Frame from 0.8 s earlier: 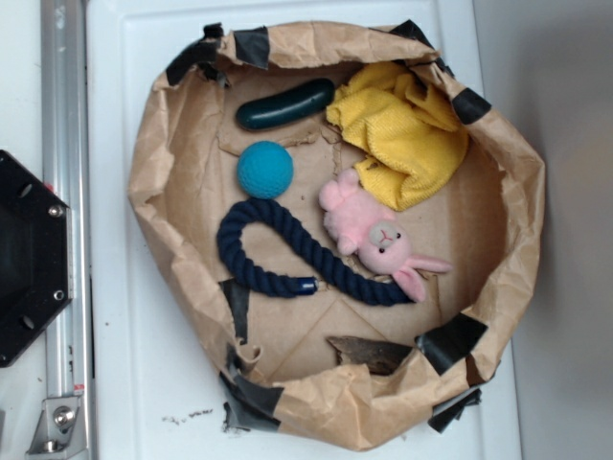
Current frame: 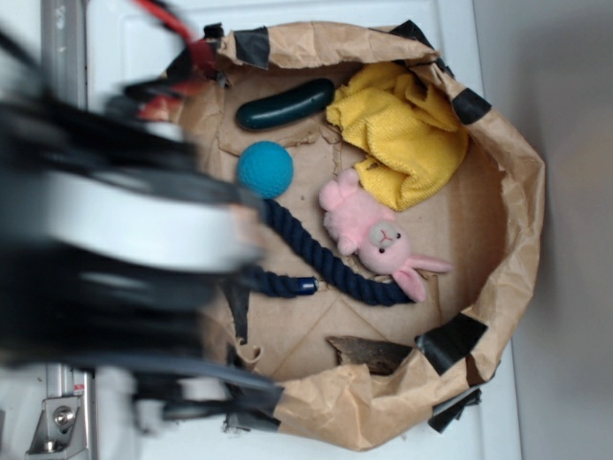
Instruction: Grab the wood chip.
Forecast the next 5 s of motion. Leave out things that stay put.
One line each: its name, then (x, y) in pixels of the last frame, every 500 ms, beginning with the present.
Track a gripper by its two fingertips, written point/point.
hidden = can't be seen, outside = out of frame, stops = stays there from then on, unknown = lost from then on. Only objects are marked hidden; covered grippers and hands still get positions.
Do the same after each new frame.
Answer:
pink plush bunny: (373, 233) hidden (373, 233) (373, 233) (374, 234) (383, 222) (387, 194) (382, 178) stops
yellow cloth: (400, 133) (400, 133) (400, 133) (399, 130) (394, 130) (395, 126) (398, 116) (398, 109) stops
black robot gripper: (163, 168)/(158, 311) (348, 167)/(338, 310) (340, 163)/(330, 302) (334, 232)/(321, 353) (352, 265)/(335, 371) (371, 273)/(350, 376) (382, 242)/(360, 350) (375, 216)/(356, 329) (377, 267)/(356, 353) (390, 293)/(374, 345) (399, 272)/(384, 321)

